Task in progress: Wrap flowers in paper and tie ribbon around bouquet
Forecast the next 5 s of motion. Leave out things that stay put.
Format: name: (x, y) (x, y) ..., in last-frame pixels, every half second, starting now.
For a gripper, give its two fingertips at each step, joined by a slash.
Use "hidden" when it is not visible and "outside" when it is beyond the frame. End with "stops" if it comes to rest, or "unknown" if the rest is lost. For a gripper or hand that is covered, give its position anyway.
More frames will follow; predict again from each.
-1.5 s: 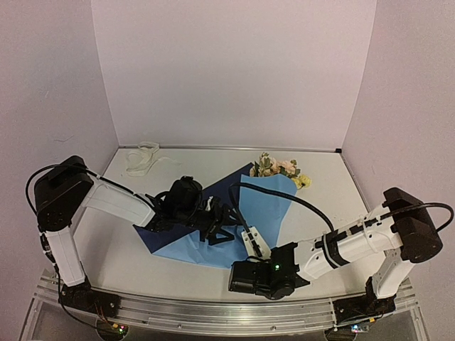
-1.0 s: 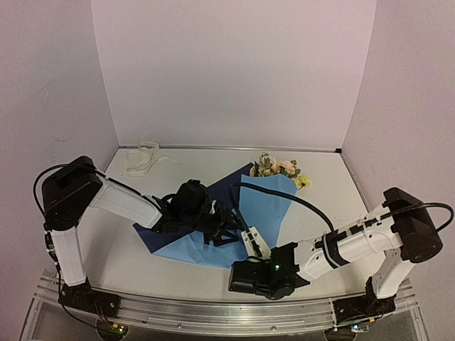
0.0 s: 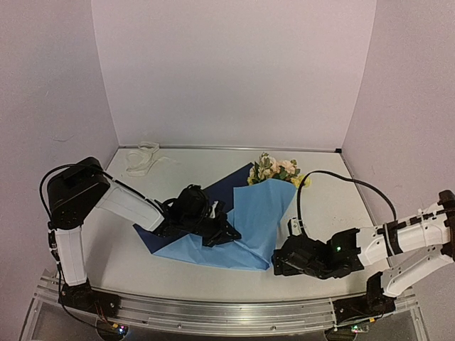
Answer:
left gripper: (240, 239)/(241, 236) (236, 237)/(237, 234) (232, 235)/(233, 232) (230, 233)/(232, 230) (229, 231)/(230, 228) (227, 229)/(229, 226) (227, 228)/(228, 225) (222, 226)/(223, 223) (222, 227)/(223, 224) (223, 229)/(224, 226) (225, 231)/(226, 228)
right gripper: (272, 259)/(276, 274) (279, 240)/(287, 251) (286, 221)/(298, 228) (286, 210)/(296, 219) (286, 199)/(293, 210) (286, 188)/(290, 201) (286, 192)/(288, 197) (290, 195)/(292, 198) (285, 206)/(289, 209) (275, 217)/(282, 224) (266, 229)/(274, 238)

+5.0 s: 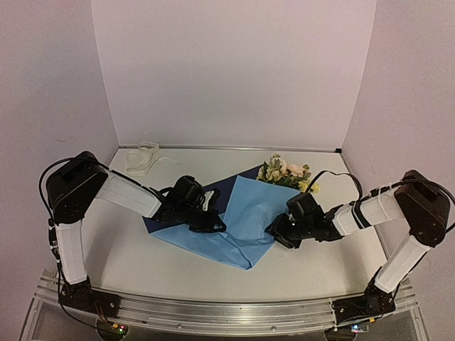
left gripper: (225, 231)/(226, 228) (225, 231)/(226, 228) (225, 230)/(227, 228) (225, 224)/(226, 221) (224, 209)/(226, 206) (236, 241)/(238, 238) (225, 239)/(227, 237) (226, 239)/(228, 236) (239, 243)/(241, 240) (249, 246)/(251, 244) (256, 249)/(258, 247)
right gripper: (265, 230)/(274, 239) (253, 236)/(259, 242) (242, 243)/(247, 247) (244, 262)/(248, 266) (244, 264)/(247, 269) (246, 263)/(250, 269) (248, 260)/(253, 268) (253, 247)/(260, 255) (268, 242)/(274, 249) (279, 233)/(288, 242) (287, 222)/(301, 234)

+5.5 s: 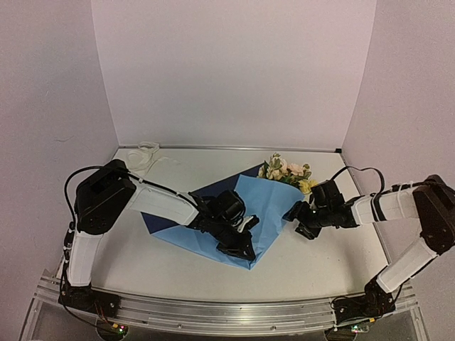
left gripper: (252, 261)/(255, 258) (252, 262)/(254, 259) (251, 263)/(253, 260) (255, 255)/(258, 252) (259, 253)/(261, 250) (257, 267)/(260, 265) (259, 266)/(262, 264) (258, 257)/(261, 254) (240, 229)/(244, 226) (211, 239)/(217, 234) (171, 246)/(179, 238)
right gripper: (283, 217)/(296, 230) (287, 211)/(296, 221) (292, 205)/(297, 212) (295, 204)/(298, 208) (297, 205)/(299, 208) (297, 205)/(299, 208) (298, 202)/(302, 206) (300, 201)/(311, 209) (268, 235)/(276, 240) (251, 255)/(258, 260) (248, 265)/(255, 269)

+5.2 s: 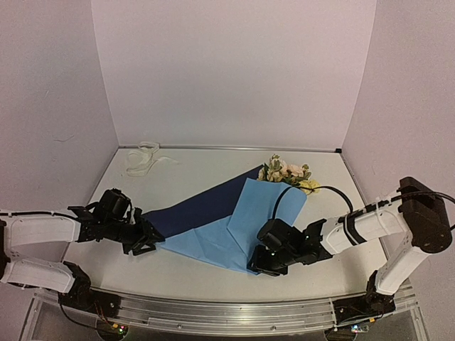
blue wrapping paper: (232, 222) (233, 222) (233, 222) (233, 222) (232, 222) (231, 221) (230, 219) (231, 218) (235, 220) (240, 220) (245, 219)
left gripper: (156, 249)/(165, 239) (159, 247)/(165, 240) (163, 244)/(166, 241) (163, 243)/(164, 240) (161, 242)/(163, 240) (161, 239)/(162, 236) (167, 233)/(168, 230) (173, 231)/(174, 228) (179, 229)/(181, 226) (193, 226)/(194, 223) (209, 226)/(211, 223)
right gripper: (247, 267)/(255, 271) (248, 268)/(255, 272) (249, 268)/(255, 272) (240, 261)/(244, 265) (219, 263)/(223, 266) (206, 269)/(210, 271) (202, 270)/(206, 273) (204, 269)/(209, 269) (245, 253)/(251, 253) (265, 237)/(275, 241) (266, 225)/(281, 234)

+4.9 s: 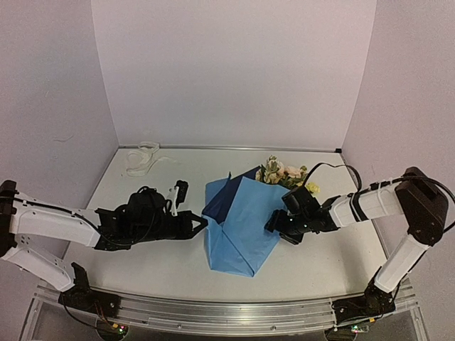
pink and yellow flowers: (284, 178) (282, 177) (281, 176) (279, 175) (267, 172) (259, 170) stops
left gripper: (206, 224)/(208, 222) (223, 232)/(224, 229) (239, 239)/(241, 236) (255, 247)/(257, 243) (262, 248)/(264, 244) (267, 249)/(269, 245) (267, 250)/(269, 246) (262, 249)/(265, 245) (244, 244)/(246, 241) (229, 245)/(231, 242) (225, 260)/(227, 257)
right gripper: (265, 227)/(280, 236) (269, 217)/(284, 229) (272, 207)/(288, 222) (276, 197)/(292, 215) (266, 194)/(285, 208) (261, 194)/(281, 205) (273, 208)/(289, 216) (283, 217)/(295, 224) (287, 220)/(294, 225) (289, 221)/(292, 224) (284, 217)/(287, 220)

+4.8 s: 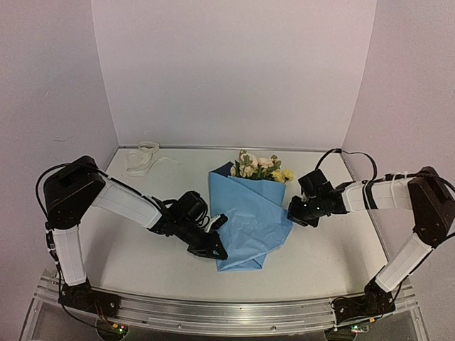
left gripper: (225, 259)/(227, 256) (225, 261)/(227, 258) (225, 261)/(227, 258) (228, 263)/(230, 260) (227, 267)/(229, 264) (225, 267)/(227, 264) (224, 260)/(226, 257) (223, 256)/(226, 254) (222, 252)/(225, 249) (221, 240)/(224, 236) (219, 229)/(222, 224)
right gripper: (287, 216)/(290, 220) (278, 218)/(282, 221) (254, 239)/(258, 242) (248, 249)/(252, 252) (247, 254)/(251, 257) (246, 258)/(251, 261) (248, 259)/(252, 262) (243, 261)/(247, 264) (234, 265)/(238, 268) stops

